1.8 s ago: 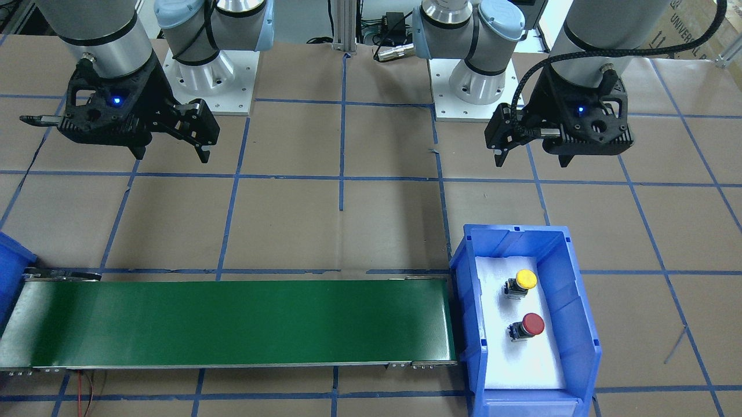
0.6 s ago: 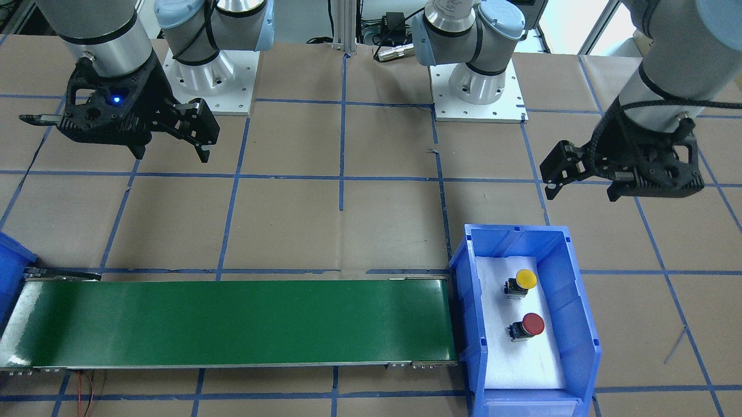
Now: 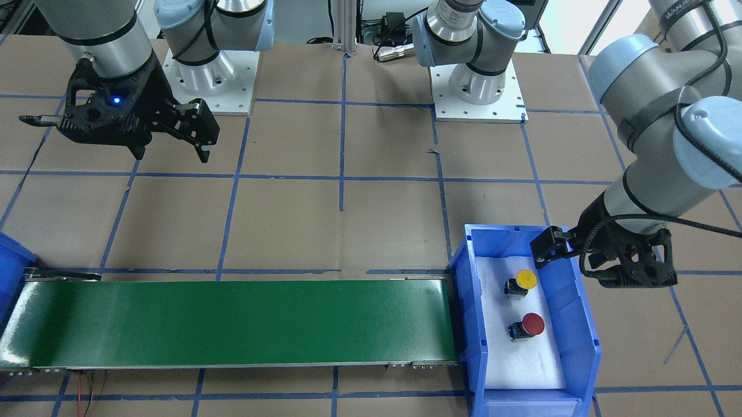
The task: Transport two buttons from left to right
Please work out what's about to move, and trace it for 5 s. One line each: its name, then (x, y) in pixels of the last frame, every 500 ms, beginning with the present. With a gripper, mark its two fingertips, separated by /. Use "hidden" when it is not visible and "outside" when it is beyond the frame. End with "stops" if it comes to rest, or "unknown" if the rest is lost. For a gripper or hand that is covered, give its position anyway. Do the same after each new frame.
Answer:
yellow push button: (521, 284) (521, 284) (521, 284) (521, 284) (521, 284) (522, 279) (525, 271) (515, 268) (480, 277) (444, 286) (424, 299)
robot's left gripper: (586, 262)/(537, 263) (558, 264)/(514, 267) (549, 265)/(507, 269) (546, 271)/(505, 275) (544, 275)/(503, 278) (536, 279)/(507, 281) (532, 279)/(513, 281) (546, 232)/(523, 234) (528, 214)/(503, 216) (456, 271)/(433, 273) (434, 289)/(411, 292)

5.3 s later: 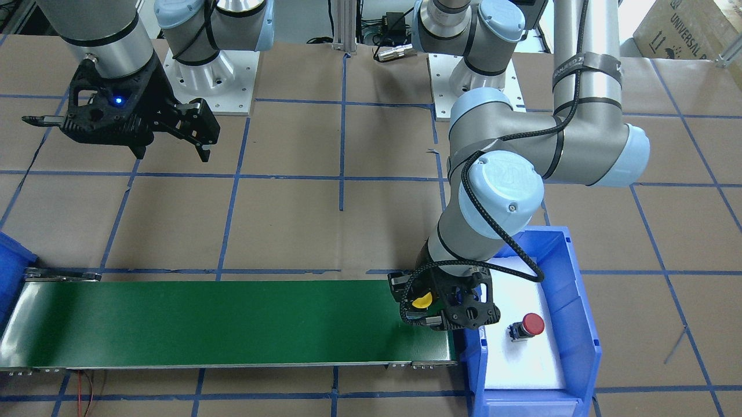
yellow push button: (419, 307) (413, 313) (408, 318) (387, 323) (353, 327) (344, 327) (338, 327) (332, 327) (325, 327) (318, 327) (311, 327)
robot's left gripper: (429, 299)/(407, 302) (422, 312)/(400, 314) (420, 314)/(398, 316) (429, 312)/(391, 317) (438, 305)/(389, 311) (485, 279)/(431, 281) (549, 234)/(492, 234) (571, 197)/(516, 200) (576, 188)/(520, 192) (577, 191)/(521, 193) (576, 196)/(520, 197)

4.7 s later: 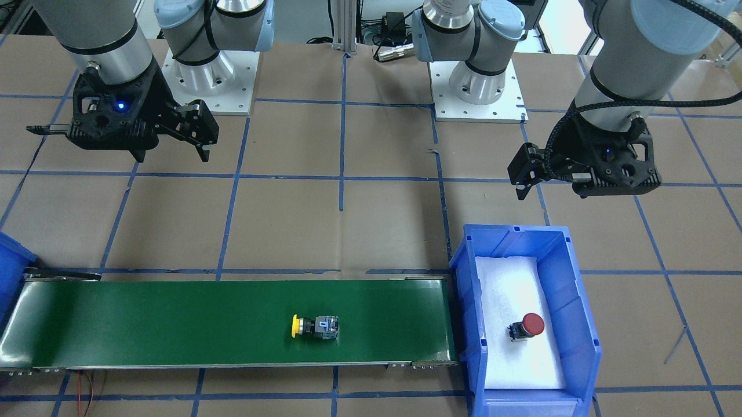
yellow push button: (315, 327) (308, 327) (301, 327) (295, 327) (288, 327) (281, 327) (273, 328) (266, 328) (260, 328) (253, 328) (246, 328)
robot's left gripper: (577, 194)/(521, 196) (576, 197)/(520, 198) (577, 197)/(521, 198) (580, 203)/(523, 203) (586, 221)/(528, 220) (582, 223)/(525, 221) (607, 306)/(547, 301) (573, 324)/(522, 321) (568, 327)/(518, 324) (563, 328)/(514, 325) (557, 327)/(510, 324)

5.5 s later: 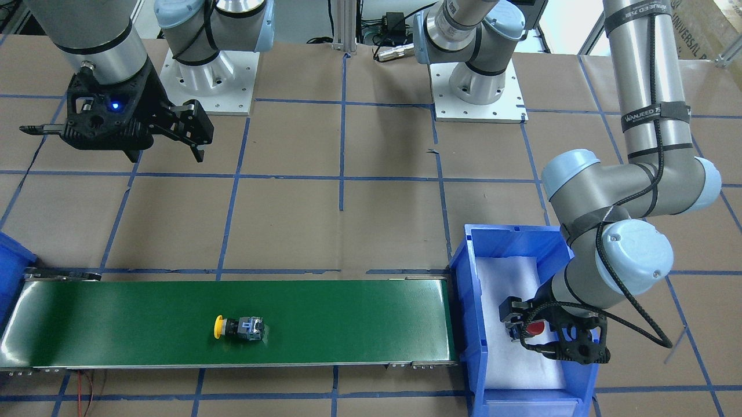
yellow push button: (239, 328) (232, 328) (225, 328) (217, 328) (210, 328) (202, 328) (194, 328) (186, 328) (178, 328) (170, 328) (162, 328)
red push button: (526, 327) (539, 320) (530, 315) (481, 312) (434, 310) (408, 317) (382, 324) (367, 327) (360, 327) (353, 327) (345, 327)
robot's left gripper: (552, 325)/(507, 321) (543, 329)/(522, 327) (580, 281)/(555, 280) (510, 260)/(484, 262) (448, 304)/(424, 306) (437, 306)/(414, 308) (443, 312)/(404, 316) (462, 305)/(409, 308) (545, 260)/(487, 261) (565, 229)/(508, 231) (584, 221)/(526, 222)
robot's right gripper: (199, 157)/(140, 158) (201, 158)/(142, 158) (201, 159)/(142, 160) (199, 158)/(139, 159) (197, 157)/(137, 159) (160, 171)/(96, 178) (116, 222)/(46, 244) (93, 257)/(30, 291) (80, 257)/(34, 304) (73, 267)/(38, 320) (61, 269)/(32, 324)

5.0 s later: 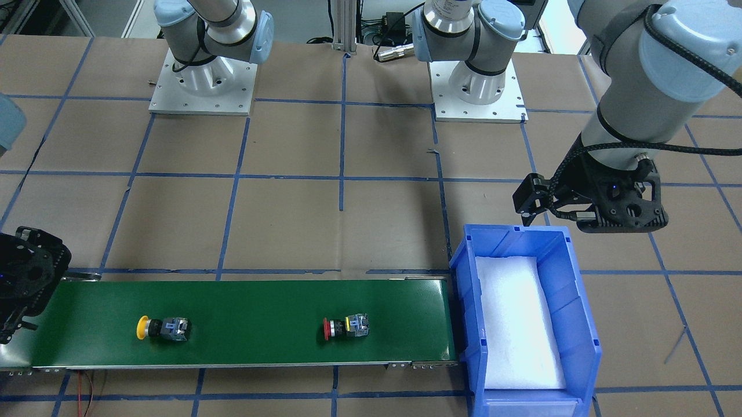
yellow push button: (162, 328) (155, 328) (147, 329) (140, 329) (132, 329) (124, 329) (116, 329) (108, 329) (101, 330) (91, 330) (61, 329)
red push button: (345, 327) (338, 327) (331, 328) (323, 328) (315, 328) (308, 328) (300, 328) (293, 328) (284, 328) (276, 328) (268, 328)
robot's left gripper: (584, 221)/(526, 222) (585, 221)/(528, 222) (586, 217)/(530, 219) (589, 212)/(533, 215) (589, 212)/(532, 215) (587, 208)/(530, 210) (581, 198)/(525, 199) (576, 190)/(520, 191) (569, 188)/(515, 189) (571, 192)/(518, 194) (562, 192)/(510, 195)
robot's right gripper: (61, 269)/(31, 324) (61, 274)/(34, 329) (51, 295)/(36, 350) (69, 301)/(62, 354) (77, 302)/(69, 354) (75, 303)/(61, 356) (74, 306)/(60, 359) (80, 305)/(67, 357) (90, 303)/(76, 353) stops

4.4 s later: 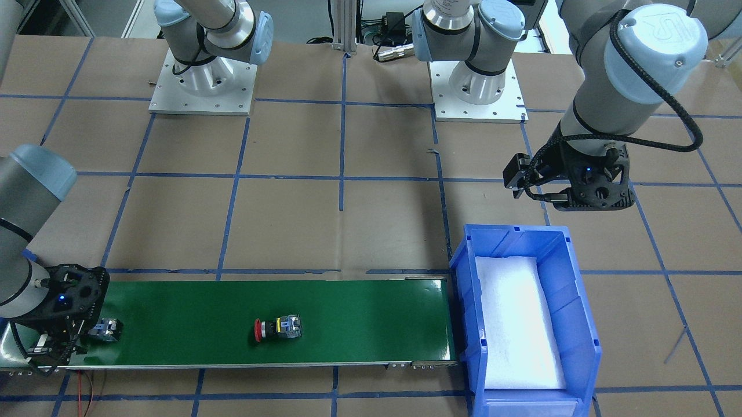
yellow push button: (95, 330) (65, 329) (36, 329) (6, 328) hidden hidden hidden hidden hidden hidden hidden
red push button: (277, 328) (269, 328) (262, 329) (254, 329) (247, 329) (237, 329) (229, 329) (221, 329) (212, 329) (204, 329) (196, 329)
robot's left gripper: (571, 192)/(517, 194) (566, 192)/(513, 194) (553, 192)/(503, 197) (567, 188)/(516, 193) (567, 180)/(517, 183) (575, 176)/(524, 181) (580, 163)/(529, 170) (575, 172)/(524, 179) (580, 183)/(528, 189) stops
robot's right gripper: (96, 300)/(81, 349) (96, 302)/(81, 350) (89, 319)/(81, 343) (14, 321)/(5, 341) outside outside outside outside outside (24, 275)/outside (75, 296)/(57, 347)

